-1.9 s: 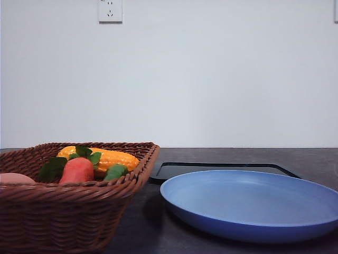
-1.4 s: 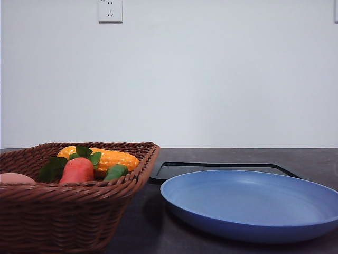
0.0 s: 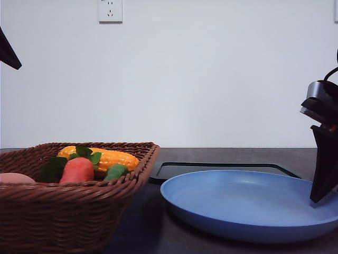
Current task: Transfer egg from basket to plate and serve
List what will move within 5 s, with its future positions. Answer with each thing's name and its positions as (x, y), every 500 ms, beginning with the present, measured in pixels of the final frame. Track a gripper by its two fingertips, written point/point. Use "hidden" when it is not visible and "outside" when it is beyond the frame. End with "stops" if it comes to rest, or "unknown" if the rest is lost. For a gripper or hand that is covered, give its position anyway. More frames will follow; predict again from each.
blue plate: (253, 205) (255, 205) (275, 175) (283, 165) (284, 164) (284, 164) (280, 159) (270, 146) (260, 134) (254, 129) (255, 132)
brown egg: (13, 187) (13, 187) (13, 187) (13, 187) (13, 187) (12, 186) (38, 174) (109, 146) (179, 118) (219, 106) (222, 113)
robot's left gripper: (3, 84)/(19, 70) (8, 79)/(27, 62) (20, 98)/(40, 82) (16, 145)/(30, 146) (8, 195)/(21, 202) (7, 210)/(12, 213) (40, 166)/(45, 167) (162, 50)/(169, 45) (219, 81)/(229, 76) (231, 114)/(240, 111) (225, 121)/(252, 115)
robot's right gripper: (310, 198)/(319, 203) (314, 195)/(314, 195) (331, 154)/(331, 154) outside outside outside (335, 138)/(335, 138) (317, 124)/(317, 124) stops

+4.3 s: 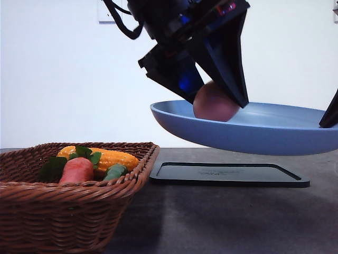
blue plate: (254, 128) (255, 130) (256, 135) (248, 155) (232, 135) (223, 164) stops
brown egg: (217, 103) (222, 111) (222, 117) (226, 146) (219, 131) (222, 160) (204, 160) (199, 160) stops
robot's left gripper: (228, 111)/(238, 108) (231, 120)/(245, 117) (224, 120)/(252, 114) (182, 41)/(204, 23) outside outside outside (114, 25)/(114, 25) (76, 48)/(76, 48) (37, 42)/(37, 42) (4, 53)/(4, 53)
robot's right gripper: (315, 122)/(315, 122) (316, 123)/(316, 123) (320, 126)/(320, 126) (307, 146)/(307, 146) (274, 133)/(274, 133) (262, 161)/(262, 161) (261, 160)/(269, 166) (280, 118)/(280, 119) (287, 52)/(287, 52) (302, 37)/(302, 37) (315, 58)/(315, 58)

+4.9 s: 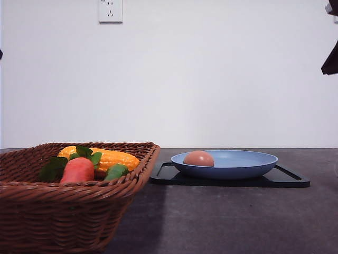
robot's left gripper: (4, 56)/(4, 56) (6, 53)/(6, 53) outside outside outside stops
robot's right gripper: (317, 65)/(318, 65) (313, 50)/(313, 50) (313, 50)/(313, 50) (313, 50)/(313, 50) (313, 49)/(313, 49) (313, 49)/(313, 49) outside outside outside outside outside

